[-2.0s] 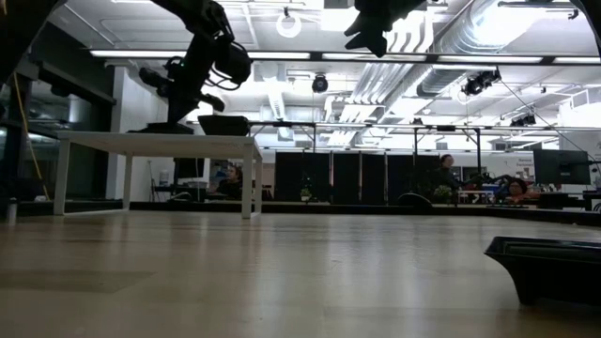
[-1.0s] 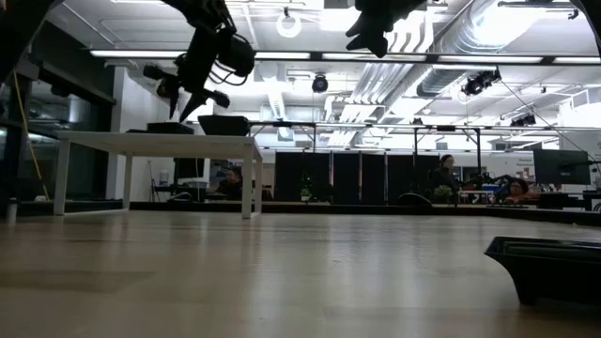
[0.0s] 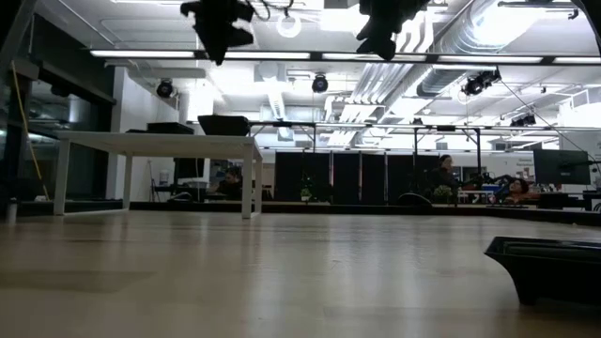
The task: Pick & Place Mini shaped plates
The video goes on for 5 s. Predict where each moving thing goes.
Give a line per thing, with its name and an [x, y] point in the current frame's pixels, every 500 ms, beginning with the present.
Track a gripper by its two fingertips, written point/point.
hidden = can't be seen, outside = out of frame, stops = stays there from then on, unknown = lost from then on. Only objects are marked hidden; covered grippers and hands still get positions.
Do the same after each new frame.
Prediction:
robot's left gripper: [211, 62]/[216, 65] [226, 41]/[227, 42] [232, 20]/[229, 17] outside outside outside outside outside outside stops
robot's right gripper: [358, 39]/[358, 51] [377, 14]/[375, 28] [408, 21]/[407, 38] [466, 33]/[468, 54] [481, 24]/[480, 56] [582, 9]/[569, 54] outside outside outside outside outside

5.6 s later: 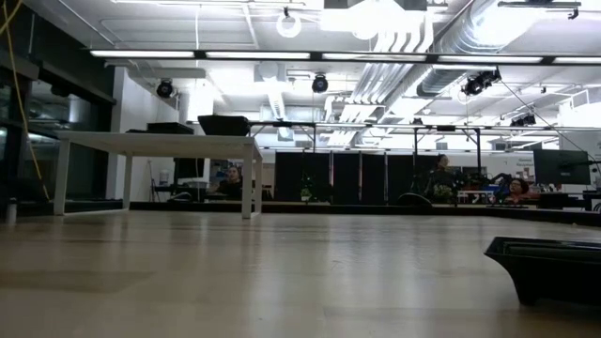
small black shaped plate: hidden hidden hidden [531, 36] [409, 21] [363, 20] [345, 38] [328, 34] [322, 30] [321, 28] [317, 26]
robot's left gripper: outside outside outside outside outside [257, 26]/[264, 21] [289, 43]/[296, 37] [296, 35]/[303, 30] [295, 37]/[302, 32] stops
robot's right gripper: outside outside outside [547, 68]/[547, 68] [413, 29]/[413, 29] [383, 19]/[383, 19] [365, 36]/[365, 36] [345, 27]/[345, 27] [345, 29]/[345, 29] [342, 22]/[342, 22] [338, 19]/[338, 19]

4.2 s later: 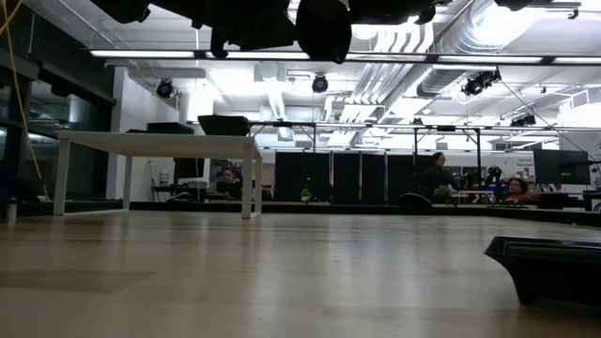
small black shaped plate: [323, 29] [319, 27] [316, 24] [311, 23] [307, 28] [282, 25] [248, 35] [215, 55] [192, 65] [180, 75] [183, 79]
robot's left gripper: [291, 40]/[299, 35] [292, 40]/[299, 35] [295, 37]/[295, 37] [294, 38]/[294, 38] [287, 38]/[287, 38] [266, 31]/[266, 31] [235, 40]/[235, 40] [205, 71]/[205, 71] [174, 63]/[174, 63] [165, 75]/[165, 75] [165, 84]/[165, 84]
robot's right gripper: [345, 22]/[345, 22] [340, 21]/[340, 21] [338, 19]/[338, 19] [327, 9]/[330, 9] outside outside outside outside outside/[428, 3] [407, 4]/[428, 7] [409, 8]/[428, 7]

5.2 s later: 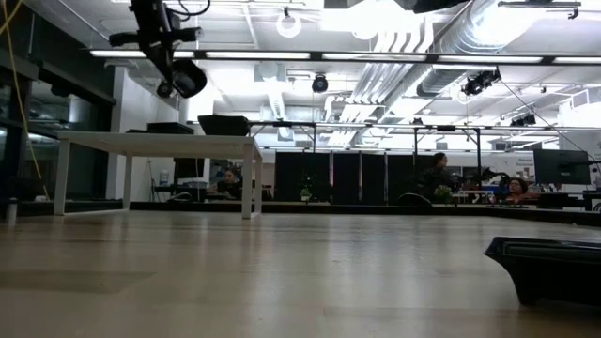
small black shaped plate: [186, 78] [190, 68] [175, 58] [191, 59] [207, 59] [224, 60] [239, 51] [242, 52] stops
robot's left gripper: [169, 77]/[169, 77] [181, 76]/[181, 76] [173, 68]/[173, 68] [162, 65]/[162, 65] [192, 75]/[192, 75] [215, 70]/[215, 70] [229, 63]/[229, 63] [231, 63]/[231, 63] [232, 64]/[232, 64] [234, 63]/[234, 63] [235, 60]/[235, 60]
robot's right gripper: [414, 11]/[433, 6] outside outside outside outside outside [290, 5]/[306, 8] [260, 24]/[274, 27] [256, 35]/[265, 39] stops

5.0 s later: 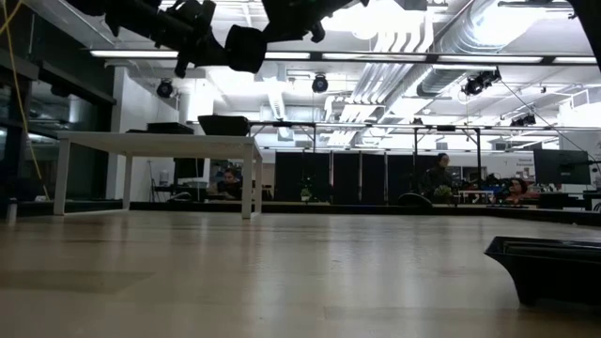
small black shaped plate: [245, 49] [243, 47] [245, 47] [255, 48] [269, 49] [277, 55] [278, 61] [275, 60] [272, 59] [268, 56] [264, 51]
robot's left gripper: [235, 60]/[235, 60] [237, 56]/[238, 55] [239, 48]/[242, 43] [237, 39]/[240, 39] [231, 2]/[232, 14] [242, 16]/[237, 34] [255, 44]/[246, 63] [253, 50]/[243, 69] [251, 53]/[244, 66] [248, 59]/[248, 59] [249, 58]/[249, 58]
robot's right gripper: [260, 38]/[262, 39] [262, 38]/[262, 38] [260, 40]/[260, 40] [269, 45]/[269, 45] [282, 40]/[282, 40] [296, 60]/[296, 60] [294, 65]/[294, 65] [292, 63]/[292, 63] [289, 59]/[289, 59] [289, 60]/[289, 60] [276, 44]/[281, 53]

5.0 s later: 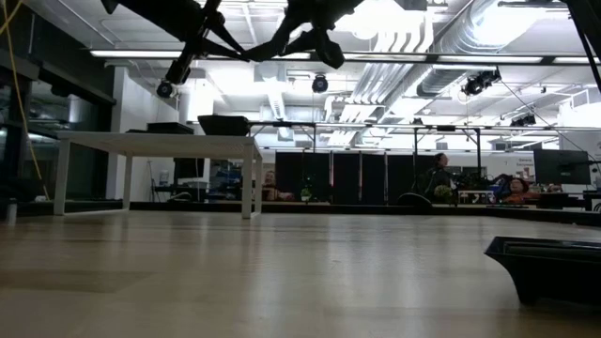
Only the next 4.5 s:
small black shaped plate: [264, 51] [244, 60] [207, 80] [170, 101] [149, 118] [150, 125] [150, 126] [150, 128] stops
robot's left gripper: [249, 58]/[249, 58] [235, 67]/[235, 67] [191, 47]/[191, 47] [161, 90]/[161, 90] [160, 116]/[160, 116] [156, 122]/[156, 122] stops
robot's right gripper: [276, 44]/[281, 53] [286, 30]/[299, 53] [316, 12]/[327, 34] [320, 16]/[330, 37] [322, 19]/[331, 38] [325, 23]/[334, 42] [325, 23]/[334, 42] [326, 24]/[336, 44] stops

